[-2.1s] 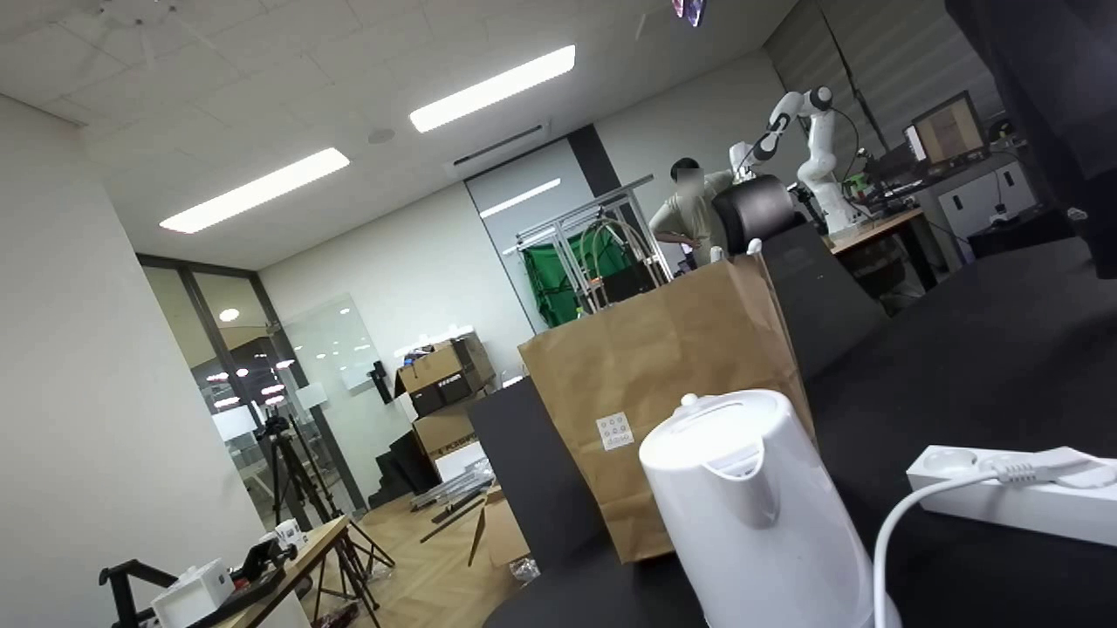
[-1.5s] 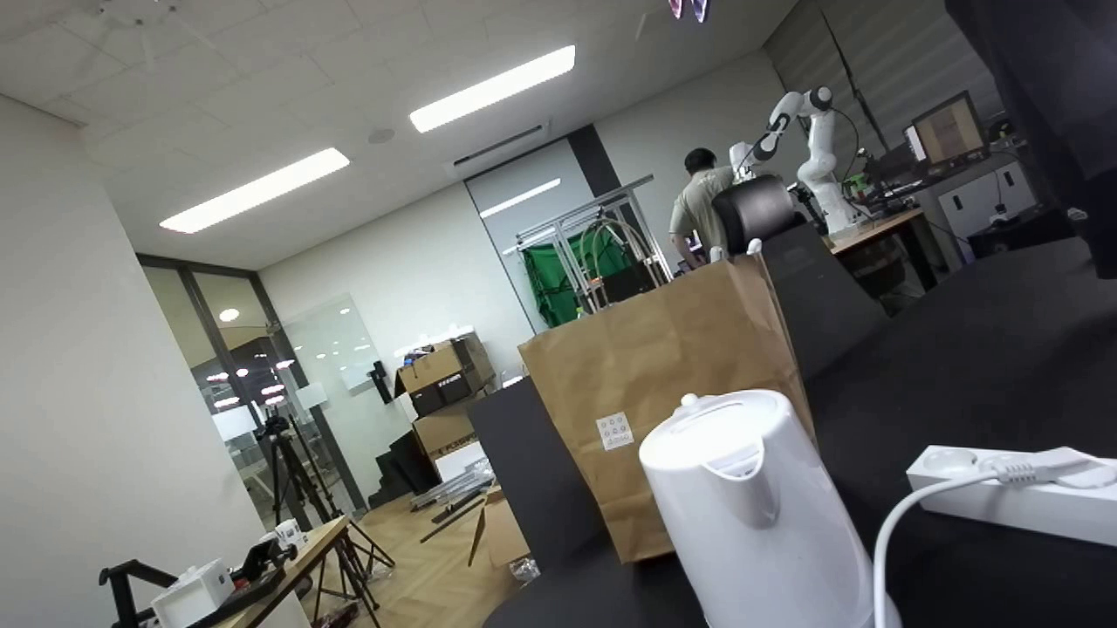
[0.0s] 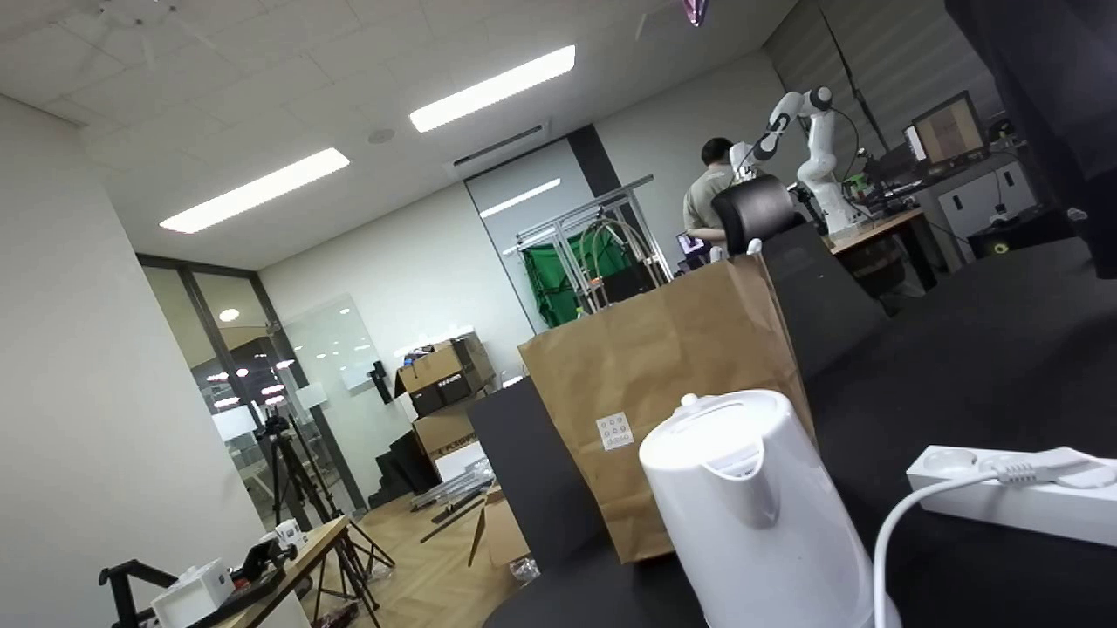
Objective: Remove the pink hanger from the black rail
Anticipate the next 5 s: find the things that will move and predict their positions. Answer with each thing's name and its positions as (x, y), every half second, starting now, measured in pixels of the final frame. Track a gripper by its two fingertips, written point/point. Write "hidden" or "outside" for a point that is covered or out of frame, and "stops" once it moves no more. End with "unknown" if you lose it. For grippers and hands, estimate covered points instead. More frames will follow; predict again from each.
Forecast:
pink hanger: (695, 7) (664, 9) (623, 12) (623, 11) (605, 3) hidden hidden hidden hidden (984, 5) (963, 11)

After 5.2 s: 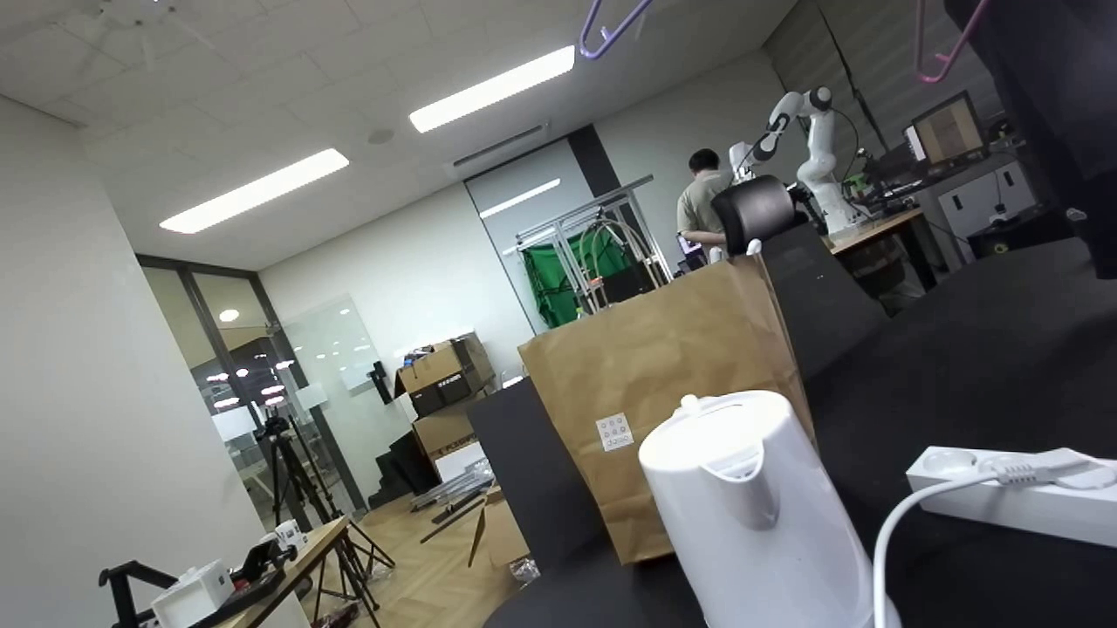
pink hanger: (949, 14) (973, 16) (997, 19) (1027, 25) (1075, 45) (1071, 73) (1060, 114) (1050, 156) (1051, 194) (1053, 199) (1051, 214)
black robot gripper: outside outside outside outside outside outside outside outside (1085, 227)/(1097, 222) (1087, 234)/(1100, 229) (1089, 248)/(1101, 244)

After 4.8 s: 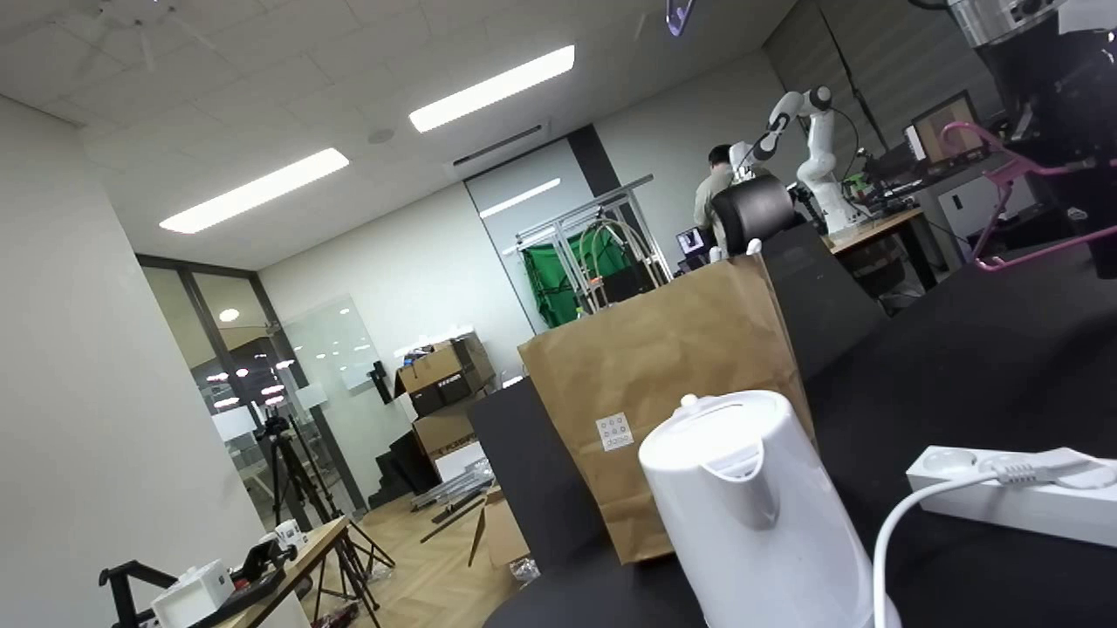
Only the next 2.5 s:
pink hanger: (1052, 199) (1049, 238) (1046, 276) (1045, 312) (1065, 354) (1065, 354)
black robot gripper: (1087, 234)/(1100, 229) (1091, 270)/(1104, 266) (1096, 306)/(1109, 303) (1098, 340)/(1114, 338) (1082, 342)/(1115, 344) (1082, 278)/(1115, 277)

